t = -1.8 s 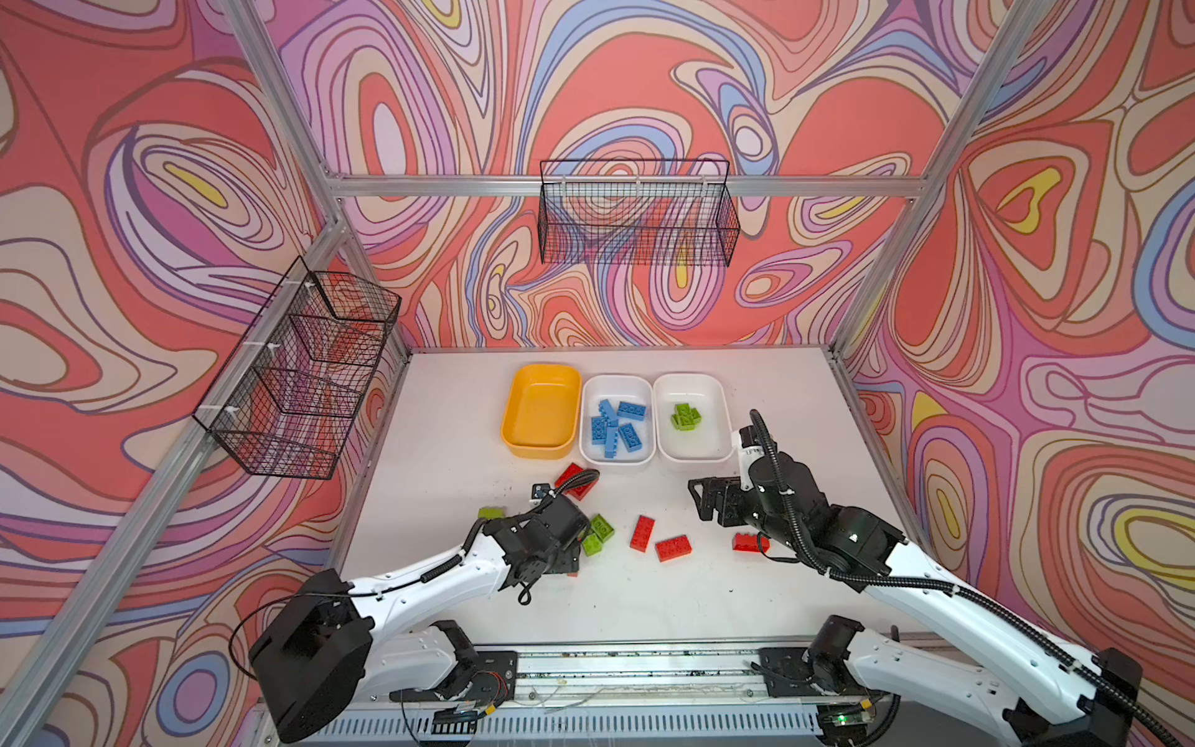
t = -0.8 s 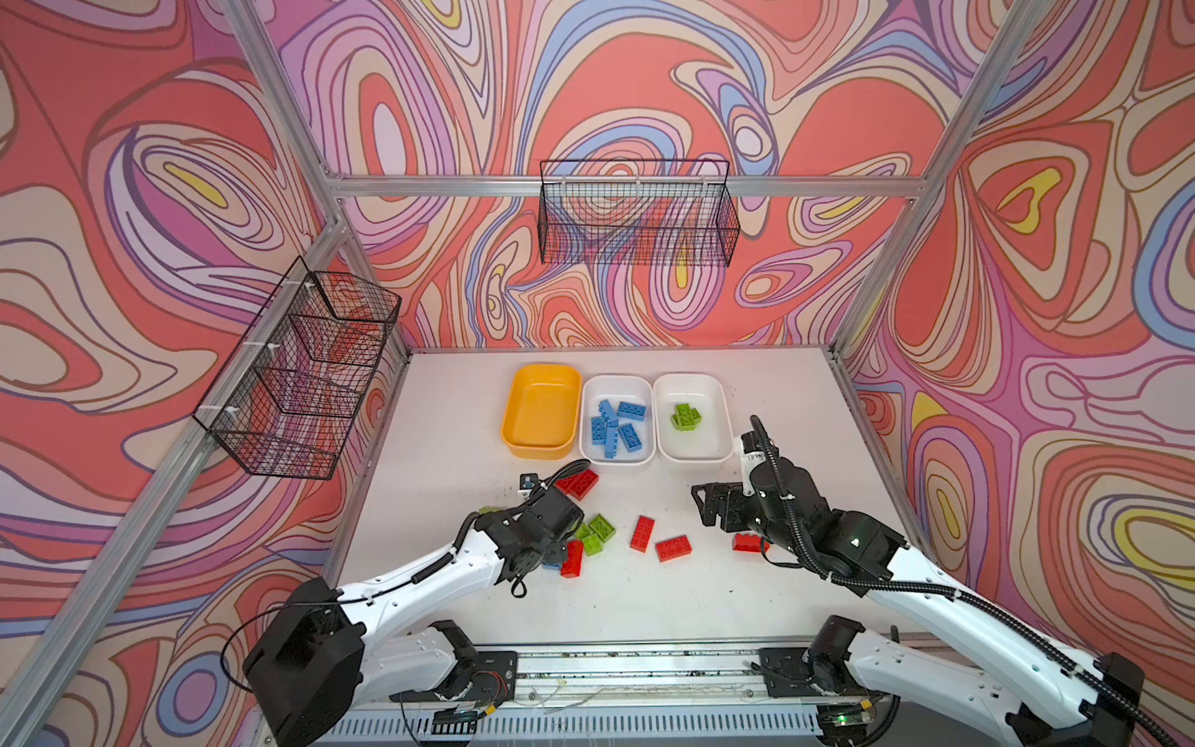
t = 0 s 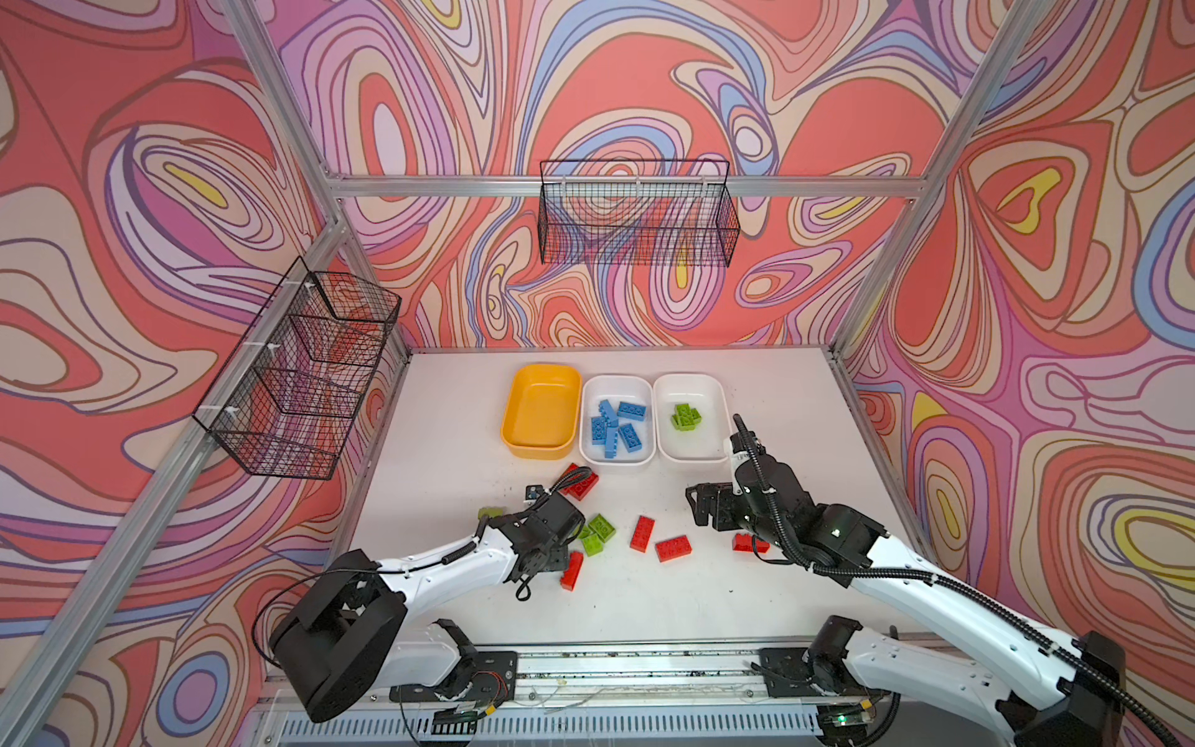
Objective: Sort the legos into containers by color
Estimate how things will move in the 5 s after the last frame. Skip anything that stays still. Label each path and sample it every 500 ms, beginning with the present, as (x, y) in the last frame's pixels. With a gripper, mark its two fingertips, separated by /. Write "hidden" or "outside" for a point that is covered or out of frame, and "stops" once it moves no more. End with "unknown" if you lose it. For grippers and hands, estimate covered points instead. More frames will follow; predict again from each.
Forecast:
red lego brick: (672, 547) (672, 547) (672, 547) (672, 547) (672, 547) hidden hidden hidden hidden hidden (556, 433)
robot's left gripper: (523, 553)/(557, 550) (538, 548)/(546, 547) (580, 452)/(588, 452) (614, 403)/(630, 403) (575, 428)/(620, 427) (519, 510)/(566, 504) (510, 532)/(557, 525) (513, 534)/(558, 528) (514, 534)/(560, 528) (507, 537)/(553, 526) (501, 537)/(549, 526)
robot's right gripper: (687, 492)/(731, 489) (676, 490)/(718, 487) (664, 493)/(705, 489) (663, 495)/(705, 491) (659, 497)/(700, 494) (652, 540)/(692, 534) (650, 553)/(687, 546) (655, 545)/(683, 539) (628, 455)/(657, 450) (545, 423)/(569, 414) (534, 420)/(562, 408)

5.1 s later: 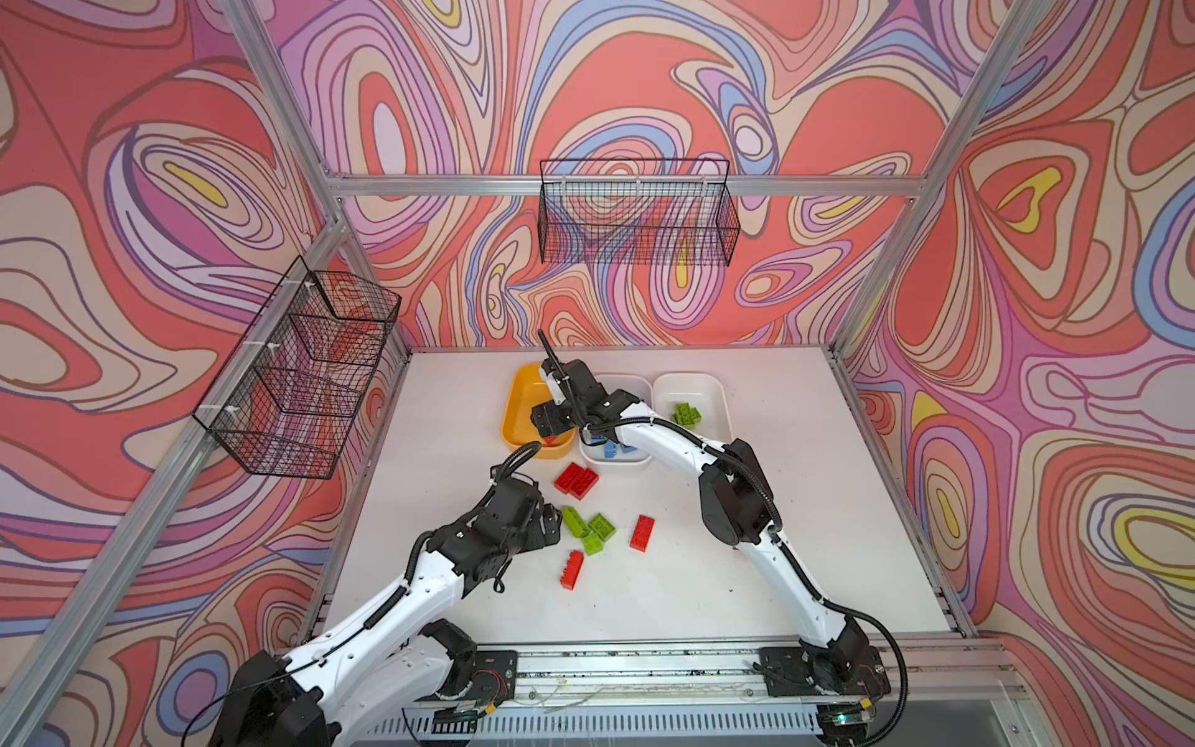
robot's left gripper: (504, 530)/(551, 519) (521, 503)/(569, 496) (530, 488)/(574, 485) (523, 480)/(564, 474) (508, 486)/(549, 478) (516, 482)/(556, 474) (526, 485)/(565, 476) (533, 482)/(563, 477) (543, 481)/(566, 479) stops
robot's right gripper: (531, 419)/(562, 406) (560, 398)/(599, 384) (640, 449)/(683, 437) (651, 455)/(694, 444) (652, 455)/(696, 444) (650, 458)/(694, 447) (652, 459)/(695, 448) (652, 460)/(695, 449) (652, 461)/(696, 450) (658, 460)/(703, 451) (666, 461)/(711, 452)

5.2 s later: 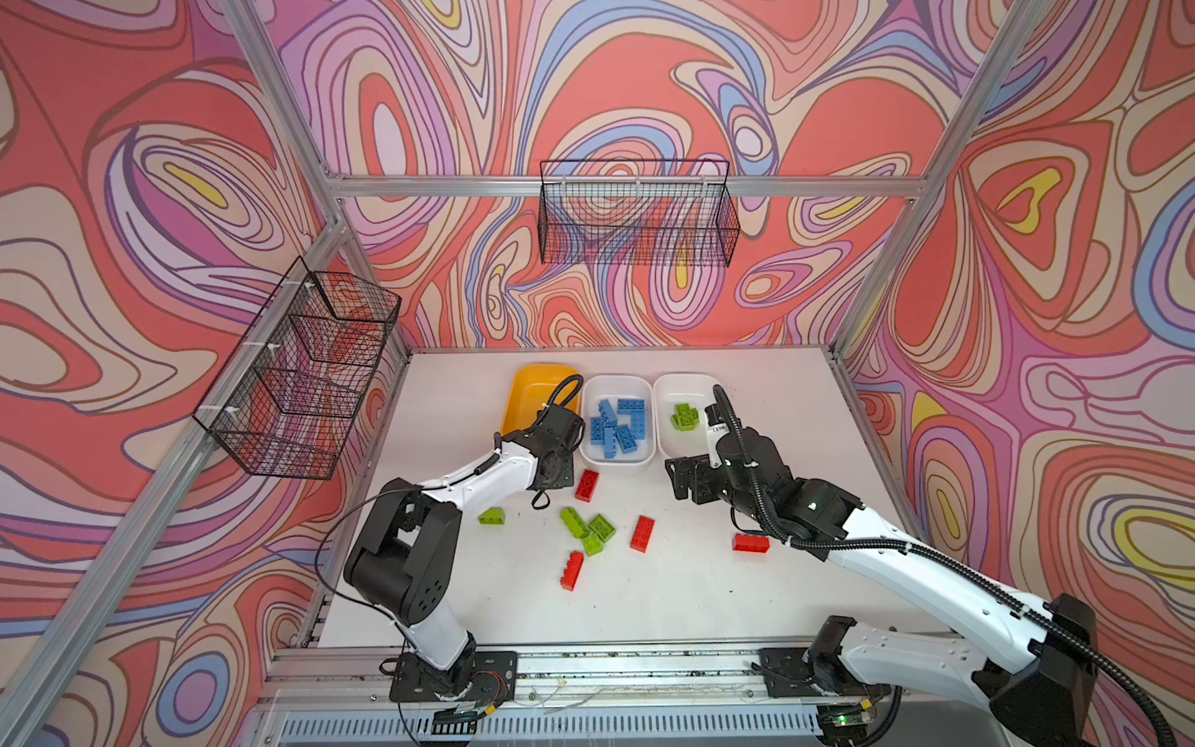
robot's left gripper: (546, 476)/(554, 475) (545, 426)/(553, 425) (533, 399)/(541, 397) (527, 399)/(556, 394) (531, 440)/(567, 436) (545, 487)/(580, 488) (559, 483)/(591, 487) (574, 486)/(588, 488) (576, 483)/(583, 484) (555, 431)/(563, 431) (530, 397)/(538, 396)
robot's right gripper: (667, 463)/(711, 454) (665, 467)/(709, 458) (668, 467)/(712, 458) (656, 462)/(700, 453) (662, 463)/(706, 455) (676, 493)/(718, 489) (681, 489)/(723, 487) (675, 487)/(717, 485) (673, 485)/(715, 481) (674, 478)/(716, 474) (673, 475)/(717, 470)

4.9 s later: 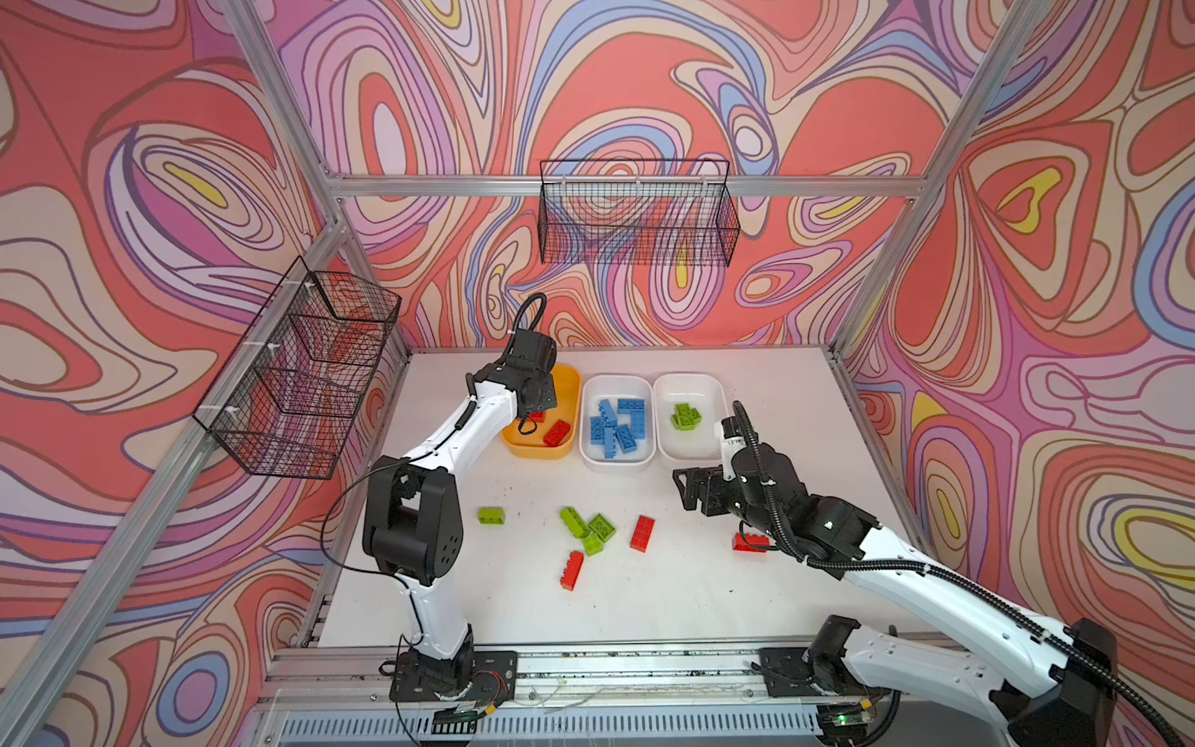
red lego brick: (640, 532) (640, 532) (640, 532) (640, 532) hidden (640, 532) hidden hidden hidden (543, 394) (560, 390)
robot's left gripper: (530, 398)/(538, 397) (529, 400)/(557, 395) (549, 463)/(583, 460) (596, 511)/(631, 519) (621, 523)/(654, 532) (633, 523)/(660, 531) (637, 531)/(644, 533) (611, 474)/(615, 474) (543, 375)/(547, 374) (529, 383)/(547, 379) (514, 407)/(552, 398)
robot's right gripper: (674, 474)/(718, 469) (663, 479)/(707, 474) (682, 497)/(727, 497) (704, 499)/(751, 504) (715, 498)/(761, 505) (719, 503)/(764, 510) (721, 503)/(766, 510) (721, 496)/(766, 502) (699, 485)/(744, 487) (702, 466)/(744, 473) (702, 471)/(745, 477)

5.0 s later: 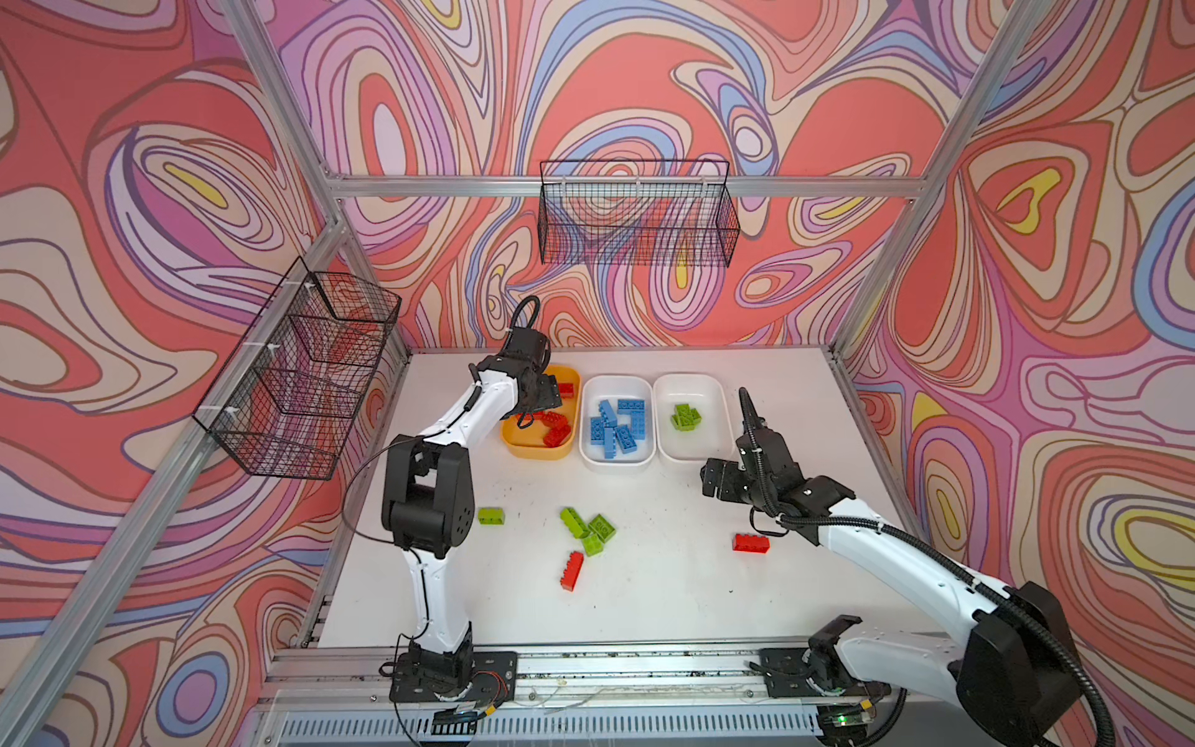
green lego brick: (573, 521) (573, 521) hidden hidden hidden (588, 487) hidden hidden (676, 448) stops
robot's left gripper: (514, 407)/(552, 398) (527, 487)/(569, 482) (533, 534)/(572, 522) (554, 528)/(584, 516) (571, 520)/(573, 518) (586, 470)/(588, 469) (672, 407)/(674, 407) (685, 405)/(692, 403) (653, 421)/(684, 416) (512, 492)/(549, 475) (463, 537)/(499, 508)
robot's right gripper: (702, 471)/(745, 477) (707, 476)/(749, 482) (705, 488)/(746, 494) (710, 493)/(752, 499) (712, 496)/(755, 502) (717, 492)/(760, 498) (728, 490)/(772, 498) (734, 483)/(779, 491) (729, 477)/(774, 485) (704, 471)/(746, 477) (697, 473)/(738, 477)

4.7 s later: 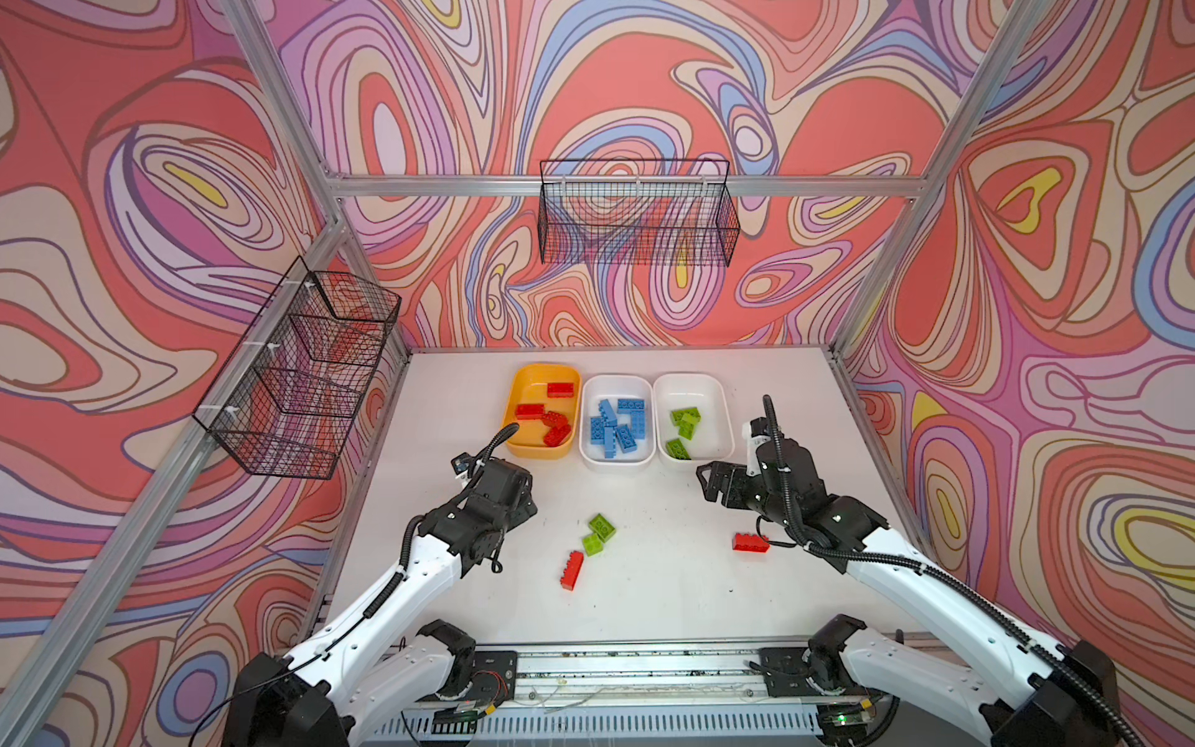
robot's left gripper: (481, 519)/(521, 496) (464, 538)/(499, 509) (480, 527)/(506, 506) (492, 514)/(503, 506) (517, 497)/(520, 495) (649, 405)/(652, 404) (672, 413)/(699, 410) (637, 426)/(672, 423) (558, 506)/(595, 507) (568, 519)/(603, 528) (581, 515)/(612, 534)
robot's right gripper: (698, 471)/(738, 476) (698, 476)/(739, 480) (697, 480)/(738, 484) (693, 482)/(733, 484) (694, 480)/(734, 482) (718, 478)/(761, 482) (730, 483)/(773, 490) (725, 486)/(769, 493) (710, 489)/(753, 495) stops

